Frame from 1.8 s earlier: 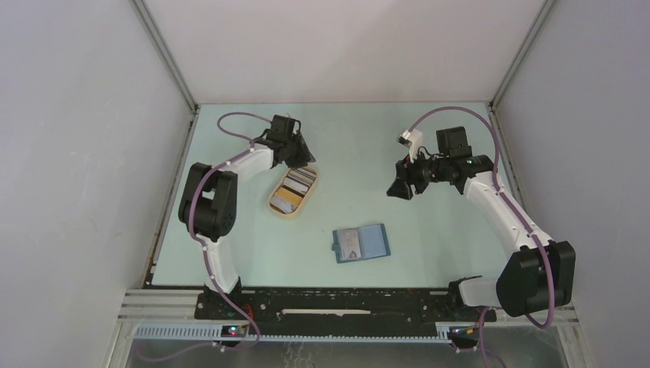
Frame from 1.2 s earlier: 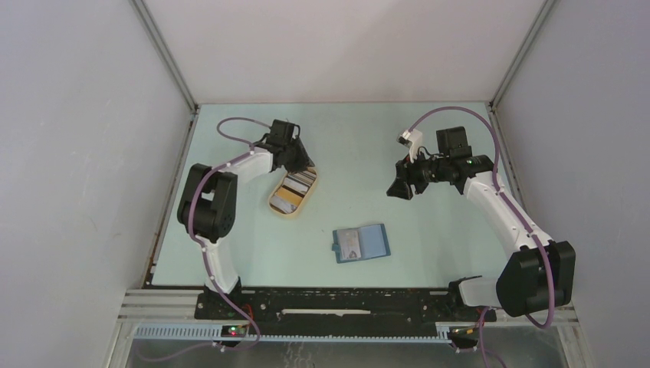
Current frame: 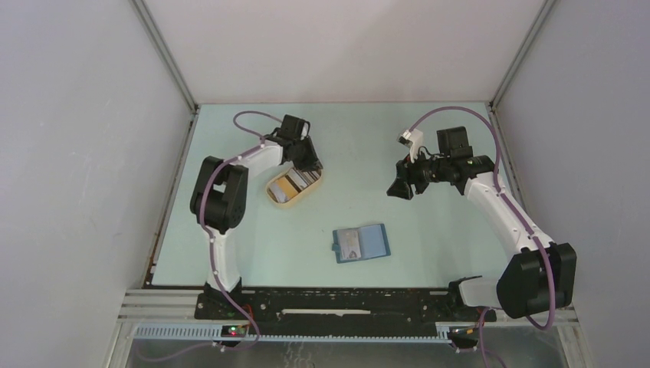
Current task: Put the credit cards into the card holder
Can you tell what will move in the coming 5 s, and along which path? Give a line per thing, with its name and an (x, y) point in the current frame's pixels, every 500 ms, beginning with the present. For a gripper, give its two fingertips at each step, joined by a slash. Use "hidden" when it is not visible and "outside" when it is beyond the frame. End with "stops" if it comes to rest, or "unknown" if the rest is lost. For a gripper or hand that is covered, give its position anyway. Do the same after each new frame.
robot's left gripper: (319, 169)/(322, 168) (328, 177)/(329, 177) (306, 163)/(310, 162) (265, 173)/(281, 170) (250, 191)/(270, 182) (255, 190)/(274, 182) (256, 190)/(276, 182) (261, 197)/(281, 188) (264, 196)/(283, 187) stops
robot's right gripper: (387, 193)/(395, 183) (387, 192)/(395, 183) (387, 193)/(395, 183) (362, 193)/(368, 183) (307, 165)/(315, 159) (313, 159)/(321, 153) (307, 157)/(316, 151) (305, 164)/(315, 161) (308, 173)/(321, 170) (305, 177)/(322, 174) (303, 179)/(321, 176)

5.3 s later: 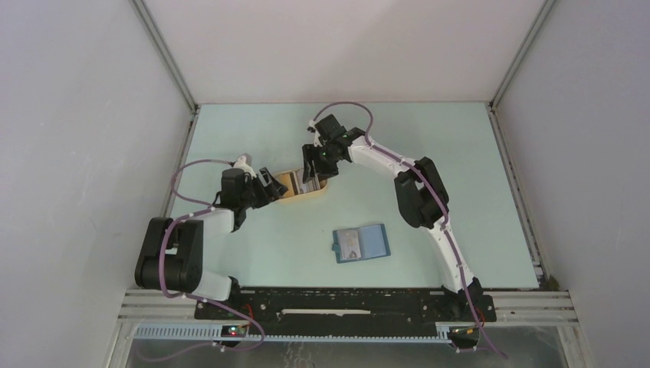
silver-white credit card: hidden (307, 182) (309, 181) (312, 181) (315, 180) (318, 177) (321, 174) (326, 174) (339, 187) (355, 211) (356, 210)
robot's left gripper: (271, 195)/(286, 188) (271, 195)/(285, 188) (272, 194)/(286, 188) (272, 194)/(286, 188) (272, 194)/(286, 188) (272, 194)/(286, 188) (272, 192)/(285, 186) (267, 185)/(282, 179) (290, 181)/(303, 181) (324, 203)/(333, 210) (339, 201)/(343, 203)
robot's right gripper: (304, 182)/(317, 180) (302, 180)/(314, 180) (302, 179)/(313, 181) (308, 177)/(316, 178) (312, 177)/(318, 178) (317, 177)/(317, 177) (323, 171)/(323, 171) (328, 169)/(328, 169) (344, 188)/(344, 188) (361, 210)/(361, 210) (360, 209)/(360, 209)

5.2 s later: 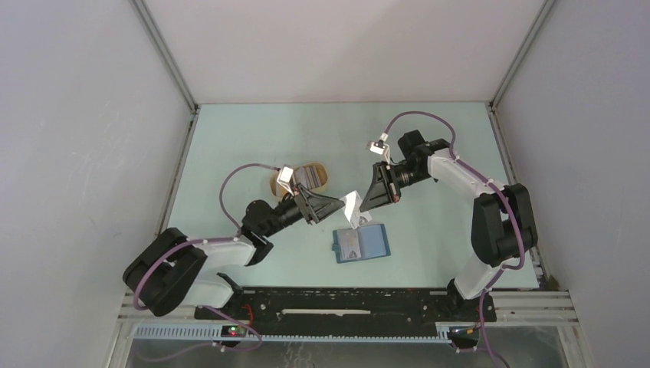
silver-white credit card: (356, 209) (356, 209) (345, 221) (347, 234) (349, 238) (350, 237) (350, 237) (351, 239) (353, 242) stops
robot's left gripper: (342, 200)/(344, 202) (349, 202)/(349, 202) (339, 212)/(339, 212) (339, 224)/(339, 224) (343, 228)/(343, 228) (347, 225)/(347, 225) (345, 228)/(345, 228) (347, 231)/(347, 231) (348, 233)/(348, 233) (351, 235)/(351, 235) (354, 235)/(354, 235)
robot's right gripper: (360, 208)/(360, 208) (359, 209)/(359, 209) (377, 205)/(378, 198) (385, 218)/(388, 210) (383, 222)/(386, 215) (382, 226)/(385, 220) (379, 231)/(383, 226) (379, 233)/(382, 229) stops

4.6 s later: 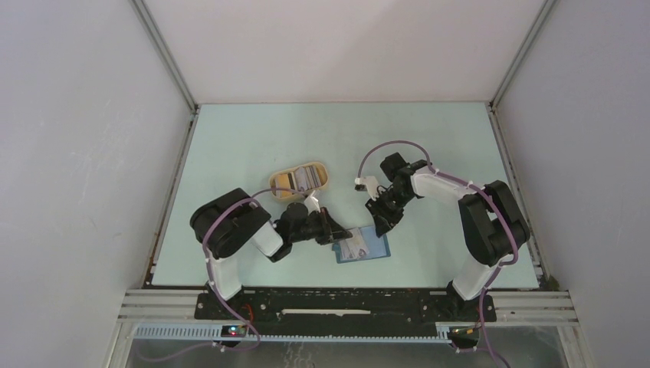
silver-white credit card: (356, 243) (357, 243) (359, 243) (362, 243) hidden (365, 243) (365, 243) hidden (372, 235) stops
robot's left gripper: (352, 234)/(352, 234) (354, 236)/(354, 236) (356, 236)/(356, 236) (357, 236)/(358, 235) (358, 235)/(361, 234) (359, 236)/(361, 235) (359, 236)/(362, 235) (359, 235)/(363, 234) (357, 234)/(362, 232) (342, 230)/(349, 229) (311, 199)/(325, 202)
robot's right gripper: (377, 235)/(380, 233) (378, 236)/(380, 233) (377, 236)/(380, 233) (375, 235)/(378, 231) (353, 249)/(353, 249) (344, 250)/(344, 250) (351, 246)/(351, 246) (361, 244)/(361, 244) (370, 247)/(369, 243) (377, 224)/(379, 210) (378, 215)/(384, 197)

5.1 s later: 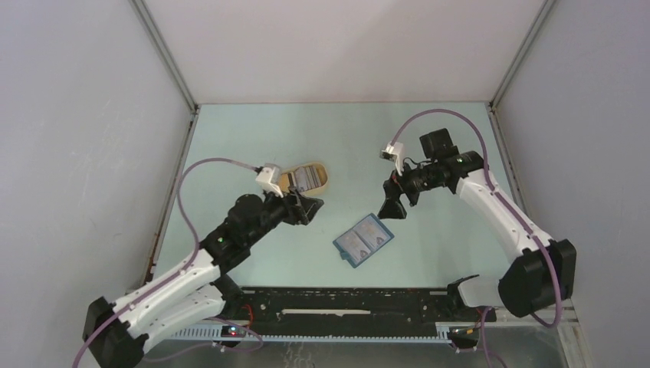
robot's left gripper: (305, 197)/(322, 200) (285, 204)/(309, 206) (303, 218)/(322, 219) (318, 222)/(334, 221) (329, 229)/(340, 229) (343, 230)/(350, 230) (350, 233)/(355, 232) stops
robot's right gripper: (379, 215)/(387, 196) (385, 205)/(396, 192) (371, 226)/(379, 215) (370, 230)/(379, 222) (372, 230)/(381, 226) (373, 233)/(382, 229) (374, 234)/(383, 231) (371, 234)/(377, 233) (366, 231)/(369, 231) (364, 236)/(365, 237) (363, 237)/(363, 238)

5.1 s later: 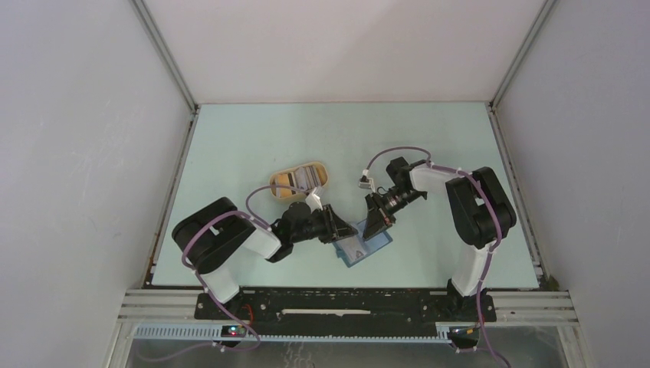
robot's right gripper: (363, 238)/(364, 238) (364, 243)/(368, 242) (362, 243)/(368, 234) (362, 251)/(366, 234) (358, 255)/(360, 236) (357, 247)/(361, 233) (350, 251)/(357, 241) (349, 252)/(357, 241) (353, 247)/(357, 242) (357, 242)/(361, 237) (352, 245)/(360, 235)

